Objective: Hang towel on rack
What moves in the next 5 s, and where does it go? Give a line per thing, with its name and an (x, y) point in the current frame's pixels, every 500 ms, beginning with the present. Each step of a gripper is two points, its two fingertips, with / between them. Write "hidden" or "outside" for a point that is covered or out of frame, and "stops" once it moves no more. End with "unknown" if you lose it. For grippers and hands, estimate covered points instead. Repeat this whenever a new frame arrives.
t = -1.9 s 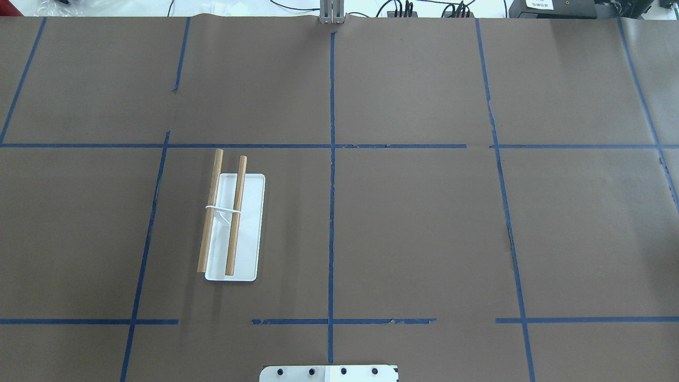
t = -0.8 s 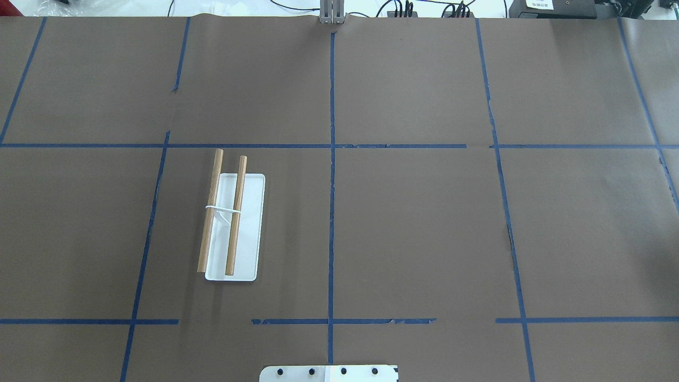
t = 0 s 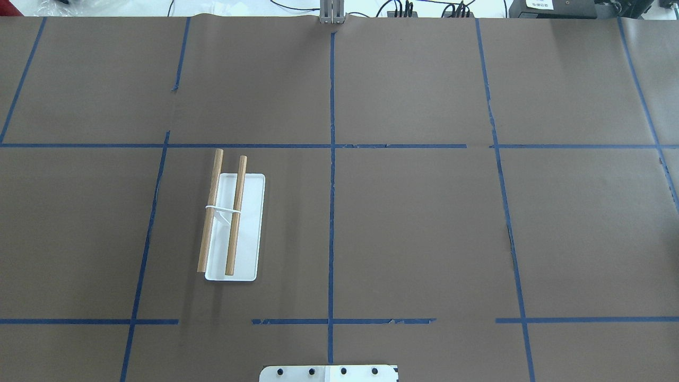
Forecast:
purple towel: hidden hidden hidden hidden (662, 128) (548, 118) (451, 128) (390, 146) (351, 155) (347, 157) (341, 160)
robot's left gripper: outside outside outside outside outside (46, 91)/(82, 96) (167, 117)/(206, 100) (252, 137)/(287, 107) (297, 154)/(329, 119) (313, 153)/(335, 127) (322, 139)/(322, 139)
robot's right gripper: outside outside outside outside outside (565, 98)/(567, 96) (460, 116)/(461, 114) (392, 138)/(394, 136) (358, 146)/(360, 144) (352, 149)/(354, 147) (352, 151)/(355, 149)

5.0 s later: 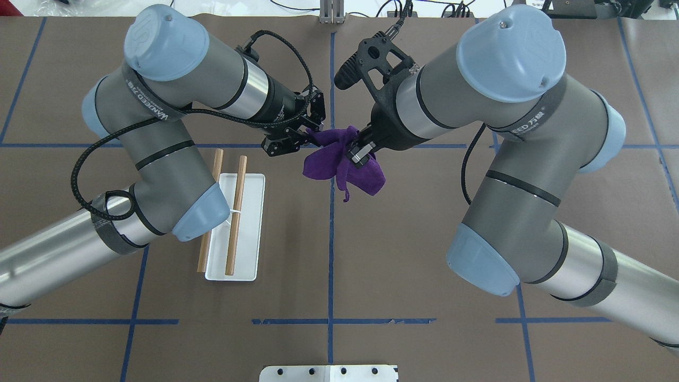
purple towel: (343, 159) (308, 168) (297, 175) (249, 178) (228, 178) (227, 179) (231, 181) stops
robot's left gripper: (322, 140)/(323, 139) (313, 139)/(314, 138) (271, 154)/(272, 154) (209, 164)/(210, 163) (170, 158)/(171, 158) (154, 162)/(178, 152) (100, 159)/(138, 156) outside/(25, 164) outside outside outside
robot's right gripper: (352, 151)/(355, 148) (360, 173)/(382, 152) (412, 168)/(447, 144) (493, 150)/(525, 122) (540, 142)/(568, 112) (547, 142)/(575, 111) (615, 140)/(649, 117) outside outside stops

